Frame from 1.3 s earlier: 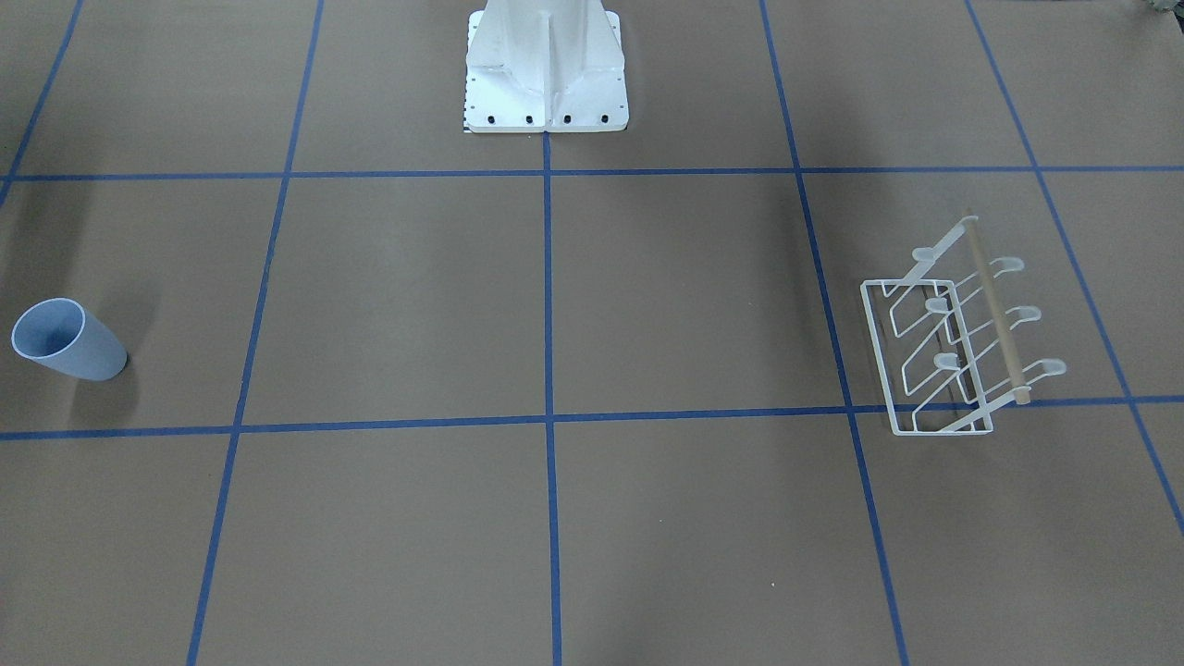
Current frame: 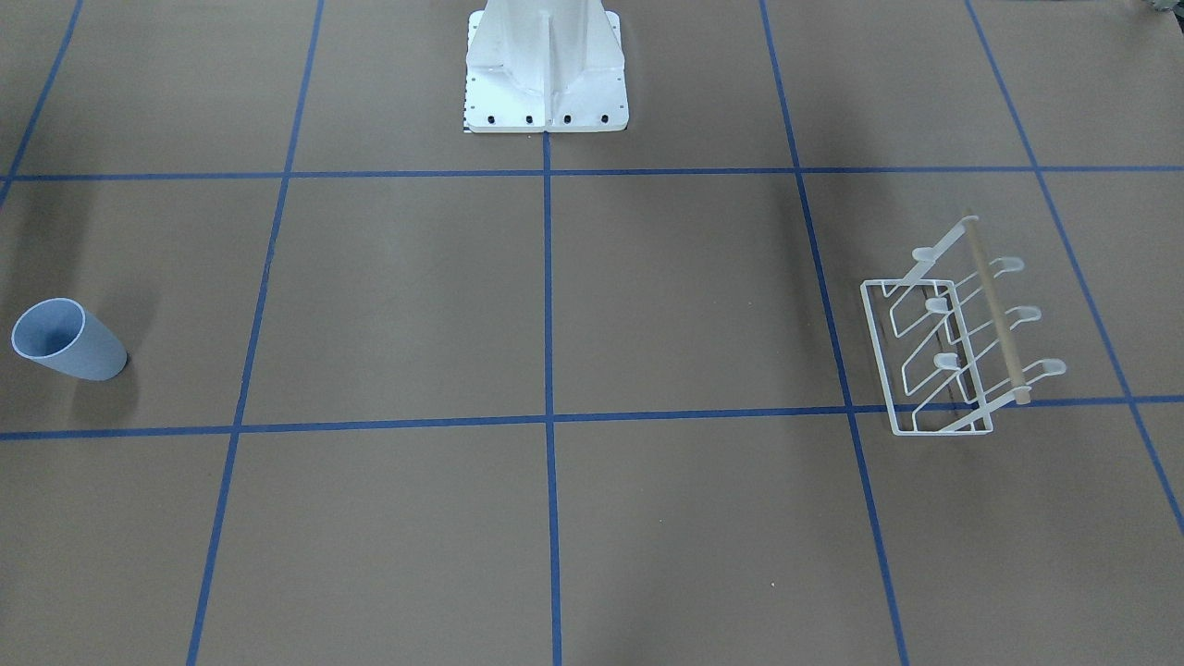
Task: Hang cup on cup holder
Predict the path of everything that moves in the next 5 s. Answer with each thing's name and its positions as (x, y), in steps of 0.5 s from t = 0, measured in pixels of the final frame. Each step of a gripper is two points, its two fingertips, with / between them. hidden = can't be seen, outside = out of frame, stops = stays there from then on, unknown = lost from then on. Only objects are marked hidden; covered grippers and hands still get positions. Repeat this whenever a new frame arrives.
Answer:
light blue cup: (70, 340) (70, 340) (70, 340) (70, 340) (70, 340) (70, 340) (70, 340) (70, 340) (78, 341) (134, 342) (189, 341)
robot's right gripper: outside outside outside outside (20, 312)/outside (41, 319)/outside (64, 322)/outside (68, 331)/(4, 354) (49, 343)/(41, 346) (80, 349)/(77, 351) (154, 352)/(152, 353)

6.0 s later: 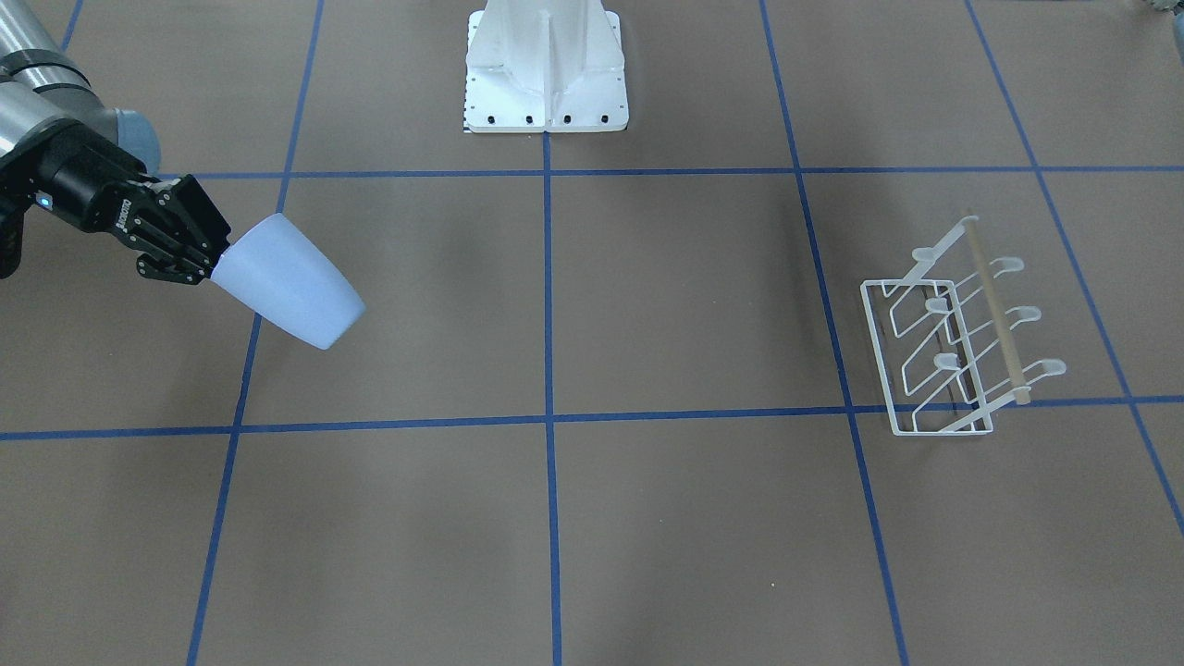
light blue cup: (285, 279) (341, 157) (396, 52) (444, 4) hidden hidden hidden hidden hidden hidden hidden
robot's left gripper: outside (1117, 191)/(1122, 138) (883, 141)/(883, 79) (699, 61)/outside (627, 17)/outside outside outside outside outside outside outside
robot's right gripper: (264, 293)/(262, 296) (319, 172)/(319, 175) (378, 73)/(377, 77) (419, 7)/(419, 12) outside outside outside outside outside outside outside/(423, 17)

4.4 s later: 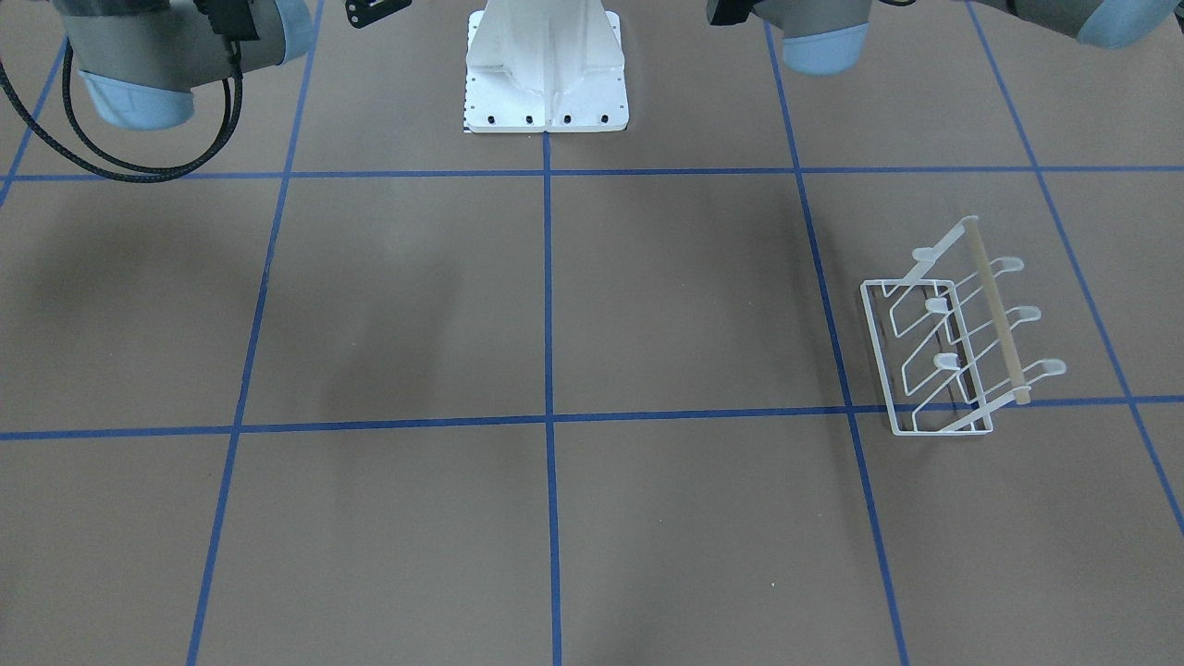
light blue cup: hidden hidden hidden (553, 30) (663, 80) (773, 129) (873, 180) (924, 236) (976, 292) (1008, 335) (987, 343)
robot's left gripper: outside outside outside (595, 54)/outside (691, 119)/(651, 76) (819, 136)/(762, 106) (946, 158)/(877, 140) (1037, 201)/(959, 191) (1066, 293)/(986, 287) (1083, 325)/(1004, 318) (1050, 335)/(977, 326)
robot's right gripper: outside outside/(442, 5) outside/(318, 82) (117, 129)/(78, 222) outside outside outside outside outside outside outside

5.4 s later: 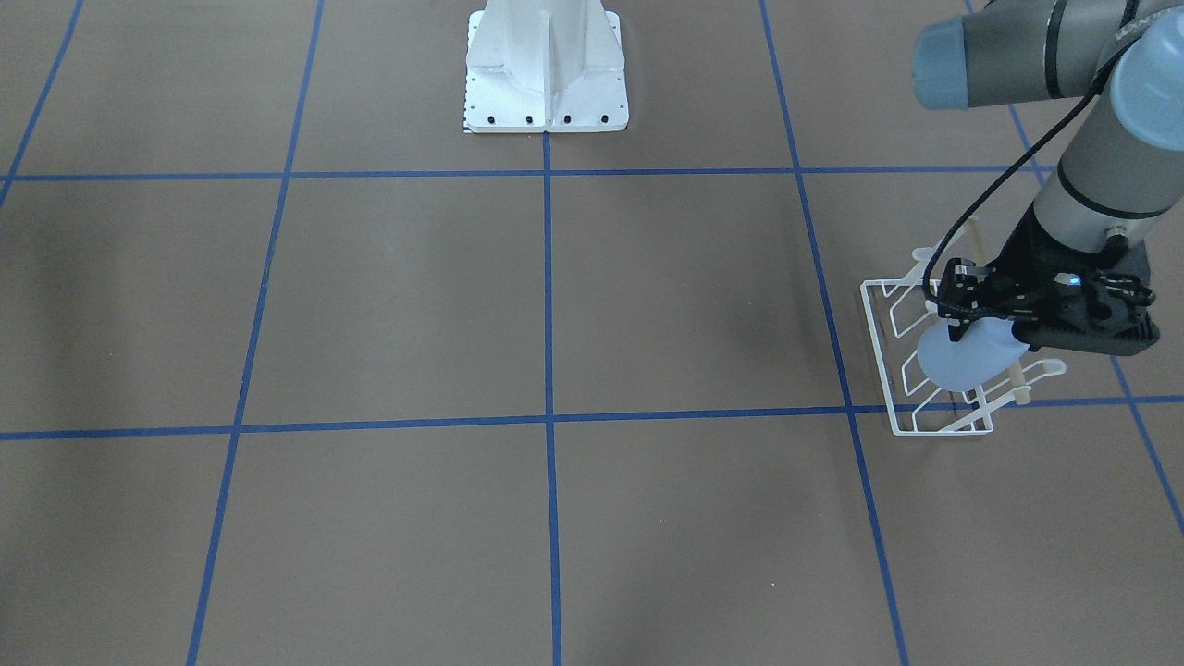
light blue cup: (971, 350) (956, 359) (941, 367) (927, 376) stops
robot's left gripper: (1035, 340)/(964, 332) (1019, 350)/(951, 341) (1006, 364)/(941, 354) (1037, 357)/(946, 344) (1167, 328)/(1062, 320) outside/(1181, 271) outside outside stops

